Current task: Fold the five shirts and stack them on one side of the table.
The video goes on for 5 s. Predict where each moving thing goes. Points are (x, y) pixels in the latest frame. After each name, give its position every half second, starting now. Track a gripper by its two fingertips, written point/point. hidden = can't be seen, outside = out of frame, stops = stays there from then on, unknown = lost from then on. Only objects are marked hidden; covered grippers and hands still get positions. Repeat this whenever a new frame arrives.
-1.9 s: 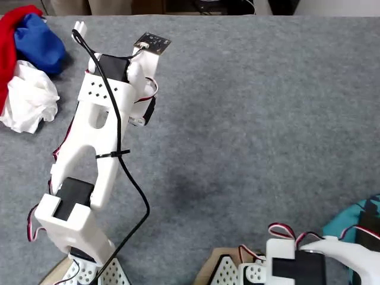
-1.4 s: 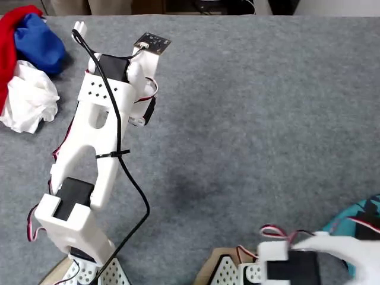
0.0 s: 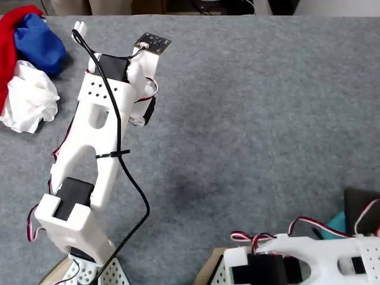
red shirt: (5, 50) (5, 50) (5, 50) (5, 50) (5, 50) (5, 50) (5, 50) (7, 50) (18, 52) (73, 84) (117, 123)
left gripper: (119, 116)/(125, 118) (119, 116)/(125, 118) (119, 116)/(125, 118) (119, 116)/(125, 118) (33, 102)/(46, 101) outside outside outside (19, 66)/(25, 64) (90, 55)/(97, 55) (130, 99)/(139, 100)
right gripper: outside outside outside (368, 217)/(363, 211) (299, 156)/(292, 155) (257, 126)/(250, 126) (253, 118)/(246, 117) (257, 118)/(250, 116) (265, 118)/(258, 116) (285, 119)/(279, 116) (288, 120)/(281, 117)

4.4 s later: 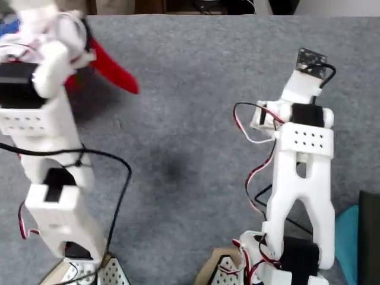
red shirt: (62, 74) (116, 122) (123, 127) (131, 132) (134, 134) (134, 134) (135, 132) (136, 130) (131, 124) (114, 111) (134, 95)
left gripper: (77, 45)/(84, 45) (141, 95)/(150, 97) (85, 116)/(96, 115) (28, 137)/(42, 134) (22, 144)/(38, 139) (49, 141)/(66, 135) (63, 141)/(75, 137) (71, 133)/(78, 131) (53, 94)/(60, 90) (35, 63)/(43, 59) (40, 71)/(54, 64)
right gripper: (283, 118)/(276, 116) (297, 122)/(290, 119) (254, 114)/(246, 112) (210, 105)/(201, 106) (180, 102)/(169, 104) (159, 102)/(146, 106) (163, 101)/(154, 103) (166, 96)/(160, 98) (165, 80)/(158, 81) (156, 70)/(150, 71) (172, 43)/(165, 43)

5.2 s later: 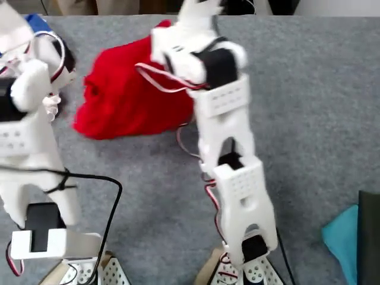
red shirt: (142, 89) (188, 93) (204, 102) stops
left gripper: (42, 74)/(58, 66) (41, 115)/(57, 109) (46, 128)/(61, 122) (49, 134)/(62, 129) (38, 164)/(50, 158) (34, 174)/(45, 168) (32, 175)/(43, 169) stops
right gripper: (178, 33)/(172, 32) (232, 24)/(225, 23) (257, 46)/(247, 44) (240, 53)/(225, 53) (175, 67)/(161, 72) (140, 90)/(127, 99) (138, 100)/(125, 109) (143, 96)/(130, 104) (149, 89)/(136, 96) (141, 92)/(129, 100) (139, 101)/(130, 107)

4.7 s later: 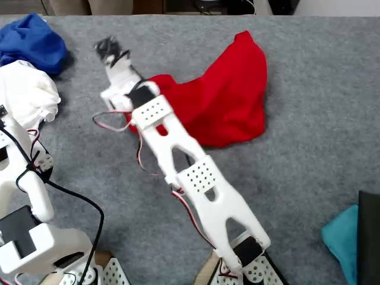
red shirt: (207, 101) (207, 103) (208, 105) (210, 112) (211, 117) (210, 120) (210, 123) (210, 123) (210, 123) (203, 127) (167, 138)
right gripper: (136, 95)/(125, 103) (142, 104)/(133, 110) (147, 113)/(141, 117) (157, 139)/(152, 143) (155, 158)/(148, 163) (145, 168)/(135, 176) (134, 179)/(123, 189) (135, 186)/(123, 197) (137, 179)/(129, 188) (125, 166)/(120, 172) (82, 153)/(78, 158)

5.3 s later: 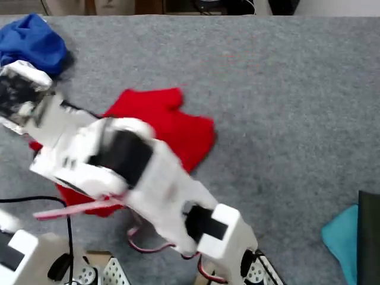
red shirt: (131, 148) (95, 169) (145, 158) (195, 148) (205, 145) (205, 145) (205, 145) (205, 145) (205, 145) (205, 145) (205, 142)
left gripper: outside outside outside (62, 140)/(76, 138) (127, 125)/(141, 125) (159, 117)/(173, 117) (163, 110)/(178, 110) (163, 109)/(178, 109) (165, 112)/(173, 112) (166, 109)/(171, 109) (163, 98)/(169, 97)
right gripper: (42, 145)/(37, 151) (78, 90)/(68, 104) (164, 88)/(155, 96) (249, 85)/(243, 88) (264, 90)/(258, 92) stops

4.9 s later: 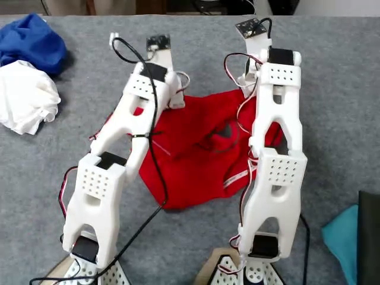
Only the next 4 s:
red shirt: (205, 144) (205, 137) (200, 122) (200, 120) (199, 119) (199, 147) (210, 145) (213, 130) (208, 128)
left gripper: (165, 102)/(170, 102) (156, 81)/(161, 80) (135, 50)/(142, 48) (84, 52)/(91, 51) (33, 54)/(41, 54) (6, 91)/(14, 91) (33, 101)/(41, 102) (72, 87)/(80, 88) (102, 82)/(109, 82)
right gripper: (260, 92)/(254, 94) (265, 81)/(259, 83) (274, 46)/(268, 48) (314, 42)/(303, 46) (353, 38)/(339, 44) (375, 52)/(364, 56) (360, 38)/(347, 43) (314, 29)/(301, 35) (259, 40)/(252, 43)

